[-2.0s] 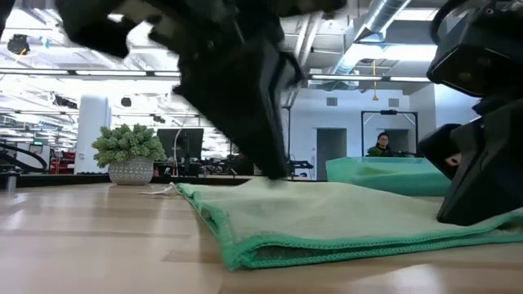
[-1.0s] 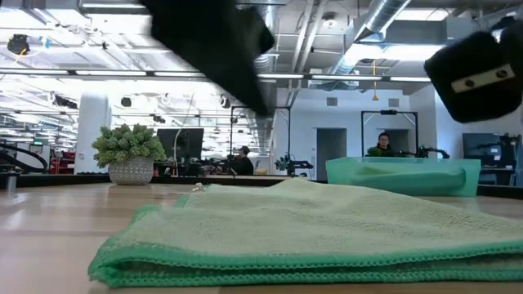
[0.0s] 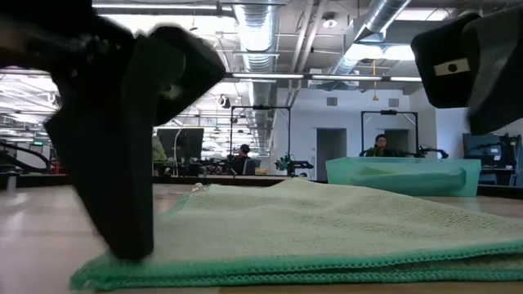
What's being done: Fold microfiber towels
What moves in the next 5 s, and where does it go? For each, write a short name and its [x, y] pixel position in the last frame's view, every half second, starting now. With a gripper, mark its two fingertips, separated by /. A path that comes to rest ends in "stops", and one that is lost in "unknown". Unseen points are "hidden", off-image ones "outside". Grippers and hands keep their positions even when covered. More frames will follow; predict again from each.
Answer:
light green microfiber towel: [324, 229] [323, 229] [323, 227] [327, 203] [327, 110] [323, 144] [320, 177] [320, 192] [320, 194] [325, 194] [332, 194]
robot's left gripper: [139, 276]/outside outside outside outside outside [220, 99]/[220, 99] [231, 162]/[231, 162] [233, 154]/[232, 158] [251, 97]/[253, 100] [257, 176]/[257, 176] [251, 170]/[251, 170]
robot's right gripper: outside/[473, 123] outside/[505, 169] outside outside outside [359, 107]/[359, 107] [344, 170]/[343, 169] [329, 156]/[327, 154] [342, 101]/[337, 105] [339, 167]/[339, 168] [330, 176]/[330, 176]

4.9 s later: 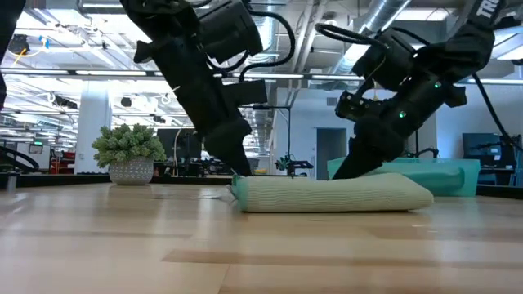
light green microfiber towel: [332, 194] [332, 194] [337, 194] [337, 194] [331, 194] [304, 192] [286, 195] [287, 195] [291, 195] [296, 194] [306, 193]
robot's left gripper: [248, 176]/[248, 176] [266, 174]/[266, 174] [259, 174]/[259, 174] [294, 95]/[294, 95] [286, 175]/[286, 175] [208, 206]/[208, 206] [220, 108]/[220, 108] [253, 136]/[252, 133] [249, 143]/[247, 131] [244, 187]/[234, 201] [250, 223]/[249, 243]
robot's right gripper: [332, 184]/[332, 184] [348, 150]/[348, 150] [378, 180]/[377, 180] [378, 92]/[378, 92] [339, 170]/[339, 170] [367, 204]/[367, 204] [359, 105]/[357, 107] [398, 181]/[369, 170] [410, 219]/[370, 202] [391, 214]/[382, 210] [393, 217]/[391, 216]

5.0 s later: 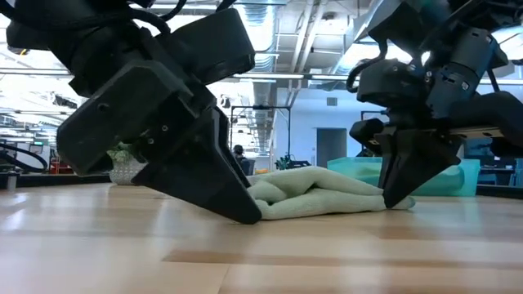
light green microfiber towel: [306, 193] [327, 155] [348, 129] [370, 120] [387, 120] [398, 135] [409, 151] [411, 153] [412, 154] [413, 154] [413, 162]
robot's left gripper: [250, 223]/[249, 243] [256, 169]/[256, 170] [319, 50]/[319, 50] [347, 44]/[347, 44] [346, 95]/[346, 95] [351, 124]/[351, 124] [358, 152]/[358, 152] [363, 150]/[365, 151] [350, 125]/[355, 125] [369, 146]/[369, 146] [368, 165]/[368, 165]
robot's right gripper: [393, 217]/[391, 216] [414, 186]/[413, 186] [426, 48]/[425, 48] [416, 39]/[416, 39] [395, 82]/[395, 82] [414, 112]/[414, 112] [439, 137]/[439, 137] [447, 143]/[441, 140] [439, 114]/[436, 116] [441, 139]/[441, 139] [444, 158]/[444, 158]

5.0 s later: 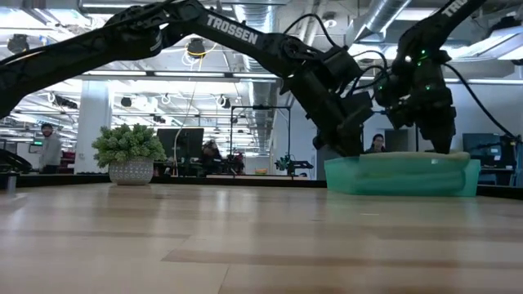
robot's left gripper: [368, 165]/[368, 165] [366, 146]/[366, 146] [355, 124]/[355, 124] [323, 37]/[323, 37] outside [206, 20]/[206, 20] [157, 31]/[157, 31] [135, 42]/[135, 42] [135, 71]/[135, 71] stops
robot's right gripper: [444, 158]/[444, 158] [429, 136]/[429, 136] [443, 166]/[443, 166] [426, 123]/[426, 123] [393, 42]/[393, 42] [397, 50]/[397, 50] [398, 74]/[398, 74] [391, 86]/[391, 87] [394, 125]/[394, 126] stops

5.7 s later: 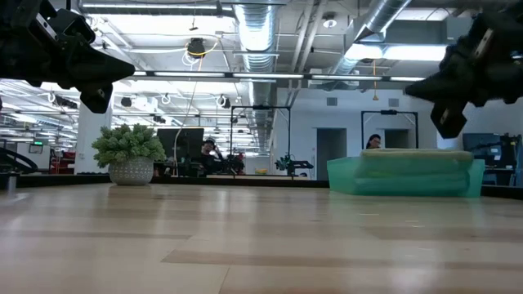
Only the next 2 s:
robot's right gripper: [407, 91]/[406, 95] [413, 79]/[412, 83] stops

